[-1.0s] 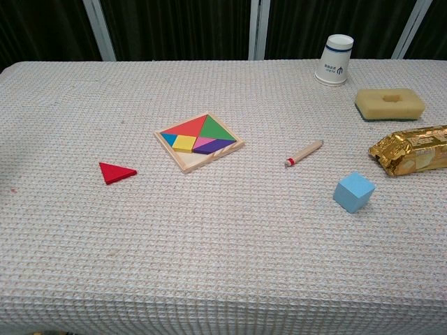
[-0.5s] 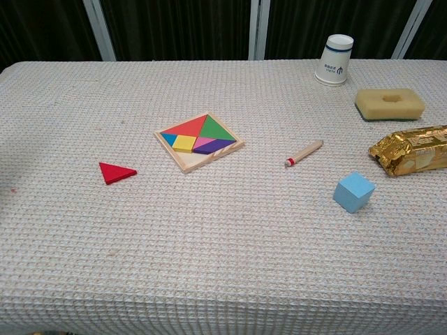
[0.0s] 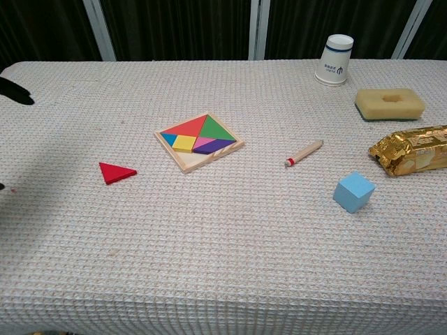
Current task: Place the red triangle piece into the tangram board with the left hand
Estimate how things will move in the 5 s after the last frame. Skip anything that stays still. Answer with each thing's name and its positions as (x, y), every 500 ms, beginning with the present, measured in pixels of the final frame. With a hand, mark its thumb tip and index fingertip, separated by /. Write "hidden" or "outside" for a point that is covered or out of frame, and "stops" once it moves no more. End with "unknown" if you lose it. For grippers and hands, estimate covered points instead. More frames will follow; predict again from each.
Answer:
red triangle piece: (115, 172) (115, 172) (115, 172) (115, 172) (115, 172) (115, 172) (115, 172) (116, 171) (115, 172) (120, 162) (156, 148)
left robot hand: (3, 186)/(33, 103) (84, 183)/(111, 116) (108, 186)/(134, 126) (114, 189)/(140, 137) (116, 188)/(136, 146) (113, 186)/(132, 151) (111, 186)/(128, 155) (113, 186)/(126, 160) (114, 186)/(123, 165) (119, 176)/(127, 156) (156, 162)/(163, 142)

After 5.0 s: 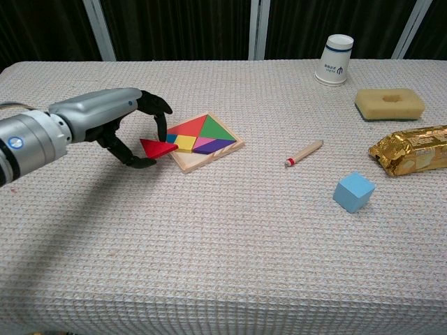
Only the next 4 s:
red triangle piece: (156, 148) (191, 154) (192, 149) (190, 152) (189, 153) stops
left robot hand: (156, 162)/(163, 142) (194, 165)/(198, 147) (196, 161)/(198, 144) (193, 163)/(202, 140) (185, 153)/(196, 127) (178, 157)/(187, 140) (179, 161)/(187, 147) (164, 155)/(171, 139) (105, 131)/(117, 96)

